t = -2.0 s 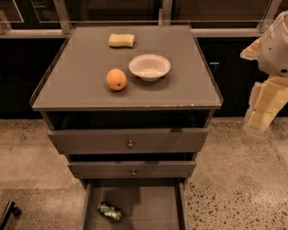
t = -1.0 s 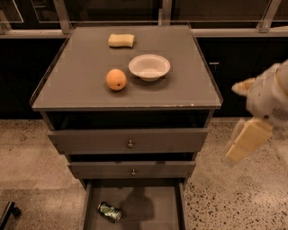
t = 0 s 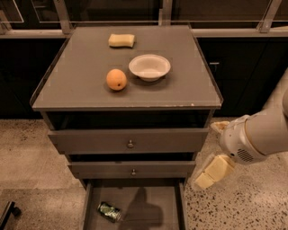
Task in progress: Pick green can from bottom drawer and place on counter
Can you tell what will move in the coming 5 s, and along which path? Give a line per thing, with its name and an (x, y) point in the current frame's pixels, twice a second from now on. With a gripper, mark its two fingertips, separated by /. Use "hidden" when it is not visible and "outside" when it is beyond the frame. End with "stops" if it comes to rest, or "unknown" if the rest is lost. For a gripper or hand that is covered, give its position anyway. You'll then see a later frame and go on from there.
robot gripper: (211, 125)/(196, 187) (212, 151)/(190, 208) (201, 179)/(176, 228) (197, 178)/(174, 228) (184, 174)/(167, 223) (176, 170)/(162, 220) (173, 171)/(159, 221) (170, 172)/(155, 219) (165, 174)/(150, 220) (160, 178)/(145, 223) (156, 180)/(142, 225)

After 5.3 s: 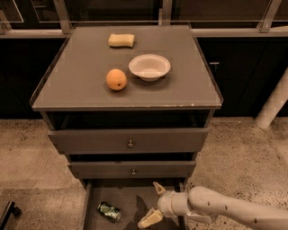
robot gripper: (153, 182)/(139, 226) (143, 184)/(131, 226) (135, 184)/(124, 226) (132, 186)/(120, 227) (129, 186)/(118, 227) (125, 186)/(114, 225) (119, 186)/(108, 226) (113, 185)/(103, 225) (112, 185)/(102, 225) (114, 185)/(103, 225) (116, 186)/(104, 224)

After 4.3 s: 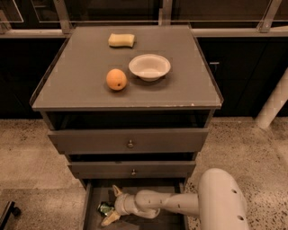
green can: (110, 212) (110, 212) (110, 212) (110, 211) (109, 210) (109, 209) (109, 208) (114, 206) (128, 199) (141, 195) (144, 190)
robot gripper: (113, 185)/(102, 225) (115, 186)/(103, 224) (117, 189)/(105, 226) (117, 194)/(106, 226) (112, 200)/(106, 217) (112, 201)/(106, 216) (112, 201)/(107, 216) (117, 199)/(112, 214) (131, 192)/(127, 208) (143, 187)/(140, 203) (146, 183)/(144, 199)

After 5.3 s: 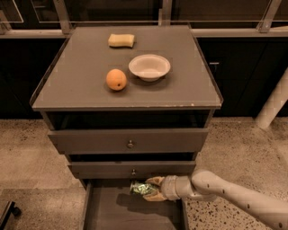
green can: (144, 189) (138, 189) (132, 190) (132, 188) (135, 182) (134, 177) (132, 164) (130, 145) (135, 130) (143, 115) (158, 97)
robot gripper: (146, 181)/(144, 197) (140, 181)/(138, 199) (134, 180)/(132, 201) (132, 178)/(133, 201) (134, 171)/(138, 195) (133, 165)/(137, 189) (131, 152)/(136, 176) (128, 131)/(135, 157) (133, 117)/(140, 143) (141, 101)/(149, 128) (157, 83)/(164, 110)

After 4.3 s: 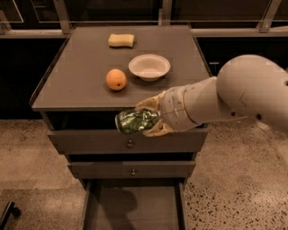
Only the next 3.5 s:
green can: (138, 120) (153, 103) (168, 86) (179, 75) (181, 75) (181, 76) (185, 83) (189, 89)
robot gripper: (135, 107)/(144, 133) (151, 89)/(159, 116) (168, 72)/(174, 99) (179, 60)/(184, 87) (181, 61)/(185, 87) (181, 62)/(185, 88) (182, 49)/(189, 97) (183, 35)/(194, 107)

